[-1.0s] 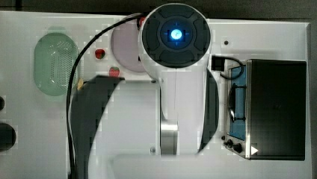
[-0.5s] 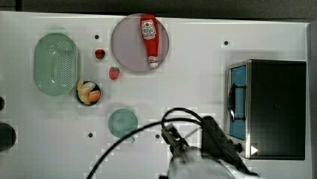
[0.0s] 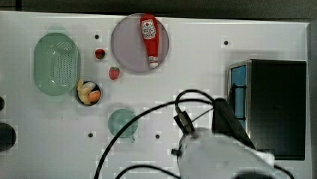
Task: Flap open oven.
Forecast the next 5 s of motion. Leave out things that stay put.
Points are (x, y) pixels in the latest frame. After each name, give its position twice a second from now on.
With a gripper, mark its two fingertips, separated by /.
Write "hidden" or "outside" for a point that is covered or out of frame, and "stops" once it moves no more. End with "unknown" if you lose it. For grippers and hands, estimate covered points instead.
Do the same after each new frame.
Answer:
blue oven door with black handle: (238, 102) (238, 102) (238, 102) (238, 102) (238, 102) (238, 102) (234, 102) (223, 102) (214, 101) (210, 101) (210, 101)
gripper: (194, 141)/(188, 129) (209, 128)/(201, 120) (245, 112)/(236, 109) (253, 105)/(244, 103) (244, 107)/(236, 106) (246, 107)/(237, 106) (238, 105)/(230, 104) (217, 102)/(209, 102) (197, 105)/(191, 106) (191, 106)/(185, 106) (179, 92)/(172, 87)

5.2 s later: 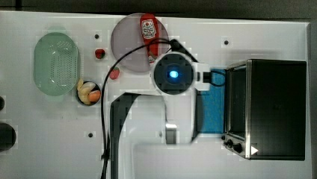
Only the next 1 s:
gripper: (176, 81)/(170, 75) (192, 100)/(184, 90) (190, 100)/(182, 90)

